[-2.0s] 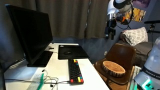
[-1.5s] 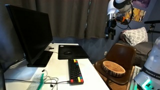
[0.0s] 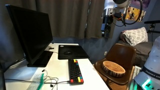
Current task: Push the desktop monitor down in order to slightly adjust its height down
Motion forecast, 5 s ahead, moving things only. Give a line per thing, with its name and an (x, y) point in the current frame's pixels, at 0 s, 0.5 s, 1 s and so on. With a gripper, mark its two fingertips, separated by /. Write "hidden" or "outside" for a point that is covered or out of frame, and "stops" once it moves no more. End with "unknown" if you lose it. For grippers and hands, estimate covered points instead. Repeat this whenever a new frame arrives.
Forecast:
gripper: (107, 37)/(103, 37) (90, 23)/(87, 21) (74, 13)/(70, 10) (72, 13)/(68, 9) (69, 11)/(65, 8) (55, 4)/(50, 0) (43, 4)/(40, 3) (37, 6)/(36, 6) (36, 7)/(36, 7) (36, 9)/(36, 9) (36, 10)/(36, 10)

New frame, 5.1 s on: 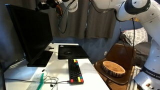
gripper: (36, 10)/(36, 10) (36, 10)/(36, 10) (34, 4)/(34, 4) (34, 8)/(34, 8) (34, 9)/(33, 9) stops

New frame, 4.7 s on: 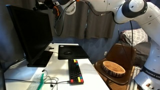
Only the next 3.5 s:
black desktop monitor: (32, 35) (32, 39) (32, 41) stops
gripper: (34, 9)/(34, 9) (34, 12)/(34, 12) (34, 16)/(34, 16) (34, 15)/(34, 15) (35, 12)/(35, 12) (48, 12)/(48, 12) (64, 18)/(63, 17) (76, 25)/(75, 24)

